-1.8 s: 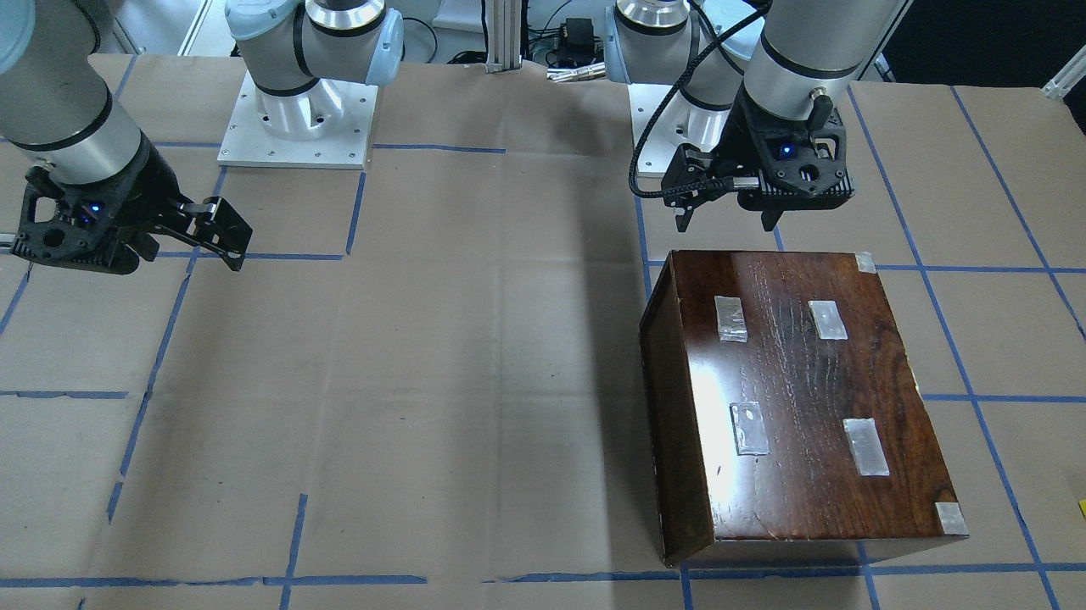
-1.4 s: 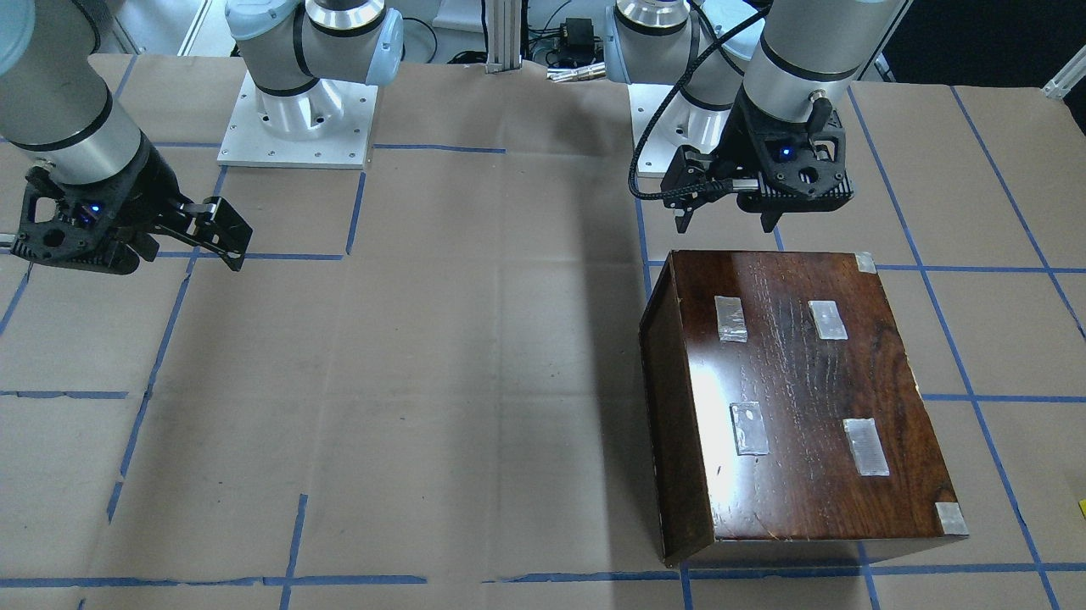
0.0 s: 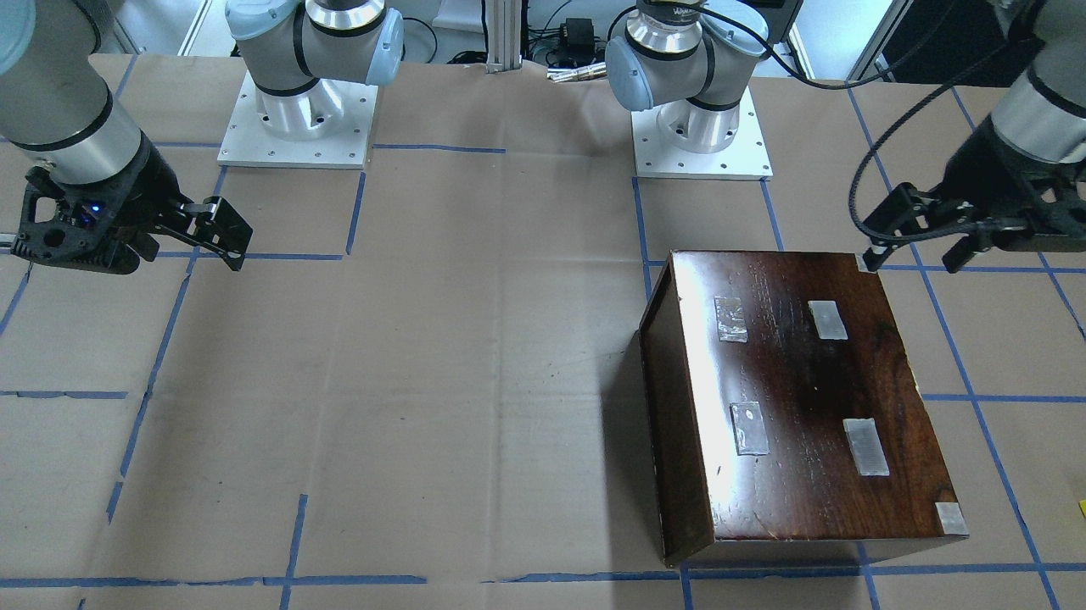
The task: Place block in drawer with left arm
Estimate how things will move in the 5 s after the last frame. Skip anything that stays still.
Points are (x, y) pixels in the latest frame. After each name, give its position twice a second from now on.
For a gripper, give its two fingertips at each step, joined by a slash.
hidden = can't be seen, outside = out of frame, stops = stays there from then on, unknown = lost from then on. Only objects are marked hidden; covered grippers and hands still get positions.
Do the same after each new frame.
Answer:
robot's left gripper: (939, 269)/(867, 267) (1026, 320)/(961, 313) (1035, 368)/(981, 358) (997, 388)/(947, 377) (976, 399)/(928, 388) (962, 409)/(916, 397) (950, 416)/(903, 404) (950, 423)/(904, 411) (951, 425)/(904, 413) (963, 418)/(916, 408) (989, 412)/(943, 405)

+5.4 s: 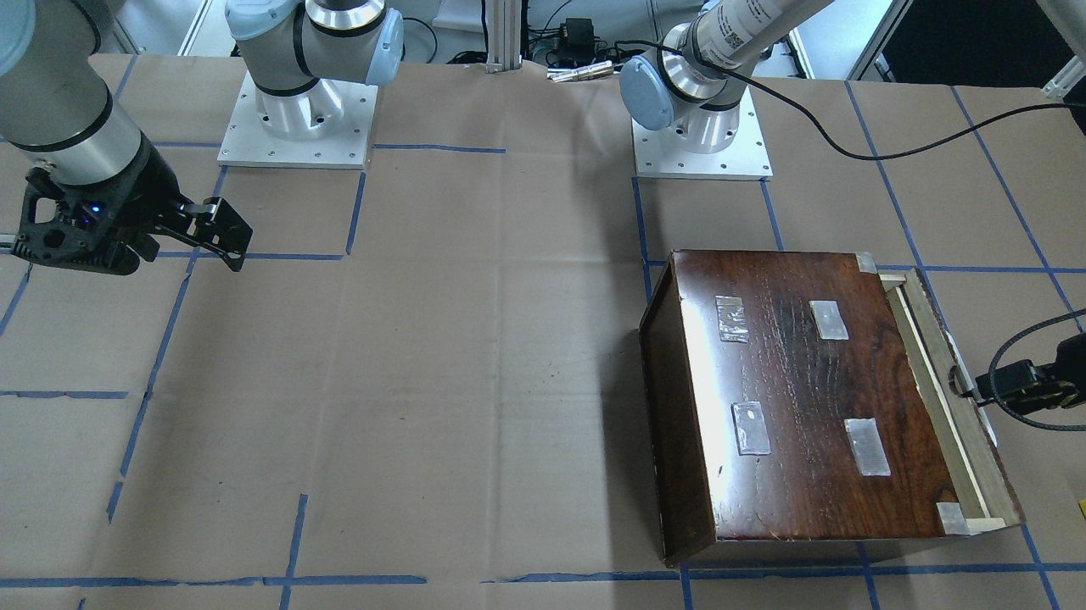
wooden drawer: (871, 403) (884, 403) (898, 403) (908, 403) stops
robot's left gripper: (1007, 411)/(960, 406) (1027, 406)/(976, 403) (1044, 402)/(990, 400) (1083, 399)/(1025, 398) outside/(1083, 412) outside outside outside outside outside outside

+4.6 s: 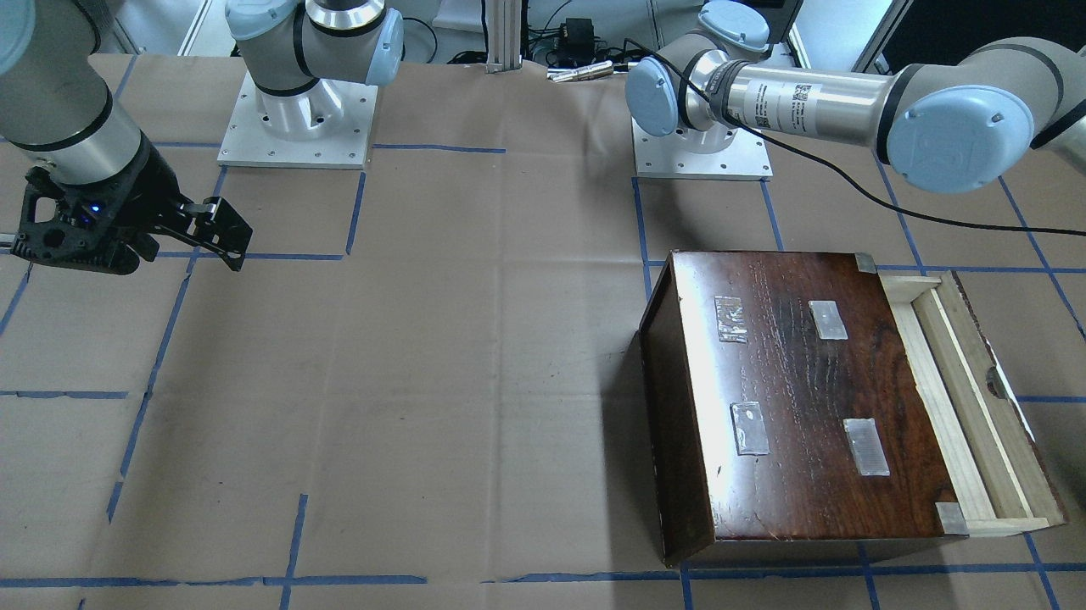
yellow block: hidden hidden hidden hidden (1004, 359) (966, 374) (943, 382) (932, 385) stops
robot's left gripper: outside outside outside outside (1021, 358)/(981, 359) (965, 367)/(927, 367) (960, 387)/(922, 388) (996, 381)/(930, 383) (1033, 344)/(959, 348) (965, 315)/(889, 325) (839, 282)/(761, 291)

